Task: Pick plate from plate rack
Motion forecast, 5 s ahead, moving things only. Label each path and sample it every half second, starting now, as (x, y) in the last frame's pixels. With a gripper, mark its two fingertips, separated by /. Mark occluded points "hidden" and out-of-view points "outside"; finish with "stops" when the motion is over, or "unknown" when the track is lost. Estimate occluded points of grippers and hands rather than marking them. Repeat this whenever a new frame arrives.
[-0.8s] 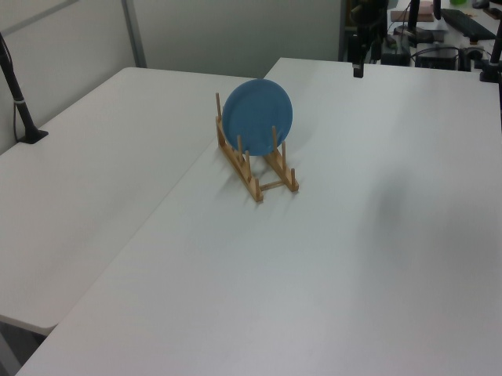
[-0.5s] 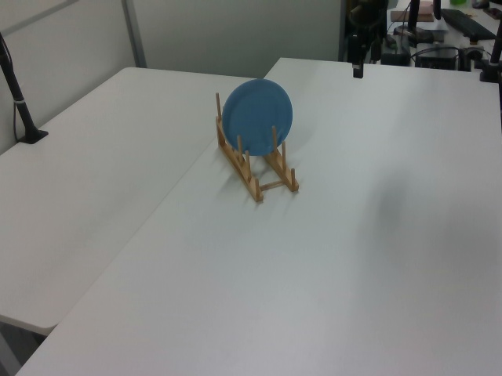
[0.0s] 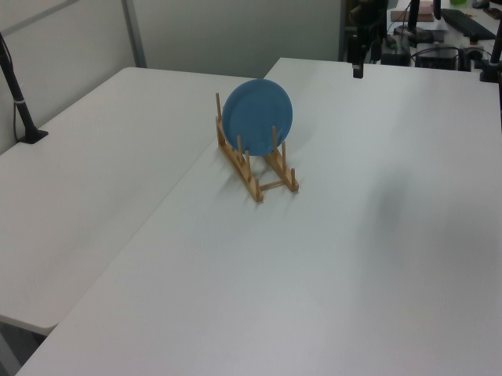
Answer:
blue plate: (257, 117) (257, 117) (257, 117) (257, 117) (257, 117) (257, 117) (257, 116) (249, 96) (251, 75) (277, 111) (326, 146)
gripper: (375, 61)/(358, 77) (367, 61)/(350, 77) (322, 55)/(305, 70) (287, 71)/(275, 89) (278, 78)/(268, 92) (273, 78)/(266, 88) (271, 80)/(267, 85) (269, 64)/(267, 66) (273, 45)/(272, 46) (286, 77)/(285, 77) (327, 120)/(327, 120)

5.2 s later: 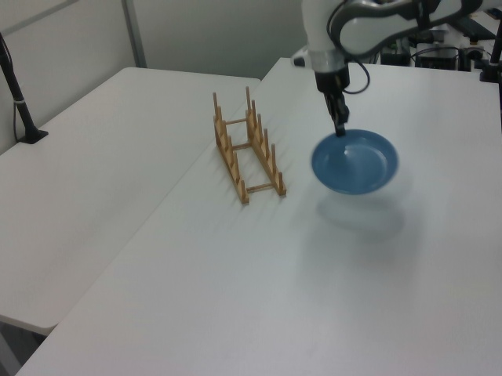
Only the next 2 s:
blue plate: (355, 161) (385, 175) (387, 184) stops
gripper: (341, 135)/(341, 136) (355, 157)/(356, 157) (350, 169)/(356, 171) (336, 134)/(352, 146) (348, 81)/(344, 99)

